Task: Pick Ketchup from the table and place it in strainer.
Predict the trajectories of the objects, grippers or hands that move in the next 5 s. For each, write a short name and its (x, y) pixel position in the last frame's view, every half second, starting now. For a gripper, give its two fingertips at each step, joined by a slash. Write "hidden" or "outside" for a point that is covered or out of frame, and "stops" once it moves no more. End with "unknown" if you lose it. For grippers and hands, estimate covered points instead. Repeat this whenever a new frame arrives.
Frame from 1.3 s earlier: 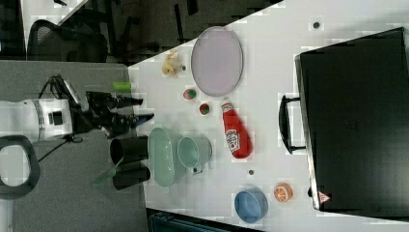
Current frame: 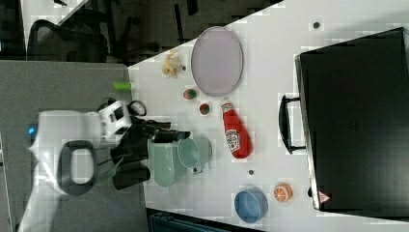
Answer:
red ketchup bottle: (236, 131) (236, 131) (236, 131) (236, 131) (234, 127) (232, 127) (216, 136) (190, 141) (164, 147) (149, 152) (150, 156)
black two-finger gripper: (171, 126)/(190, 134) (196, 129)/(207, 132) (216, 132)/(224, 134) (232, 134)/(239, 136) (235, 133)/(241, 135) (235, 135)/(241, 137) (219, 144)/(226, 146) (192, 149)/(200, 151) (166, 155)/(174, 157) (150, 160)/(158, 162) (150, 165)/(157, 167)

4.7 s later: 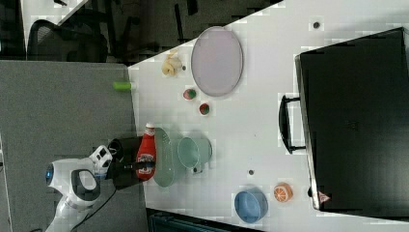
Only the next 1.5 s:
red ketchup bottle: (146, 154) (156, 156) (167, 157) (167, 157)
black two-finger gripper: (148, 163)/(155, 164) (153, 166)/(160, 167) (155, 162)/(163, 164) (143, 145)/(151, 148)

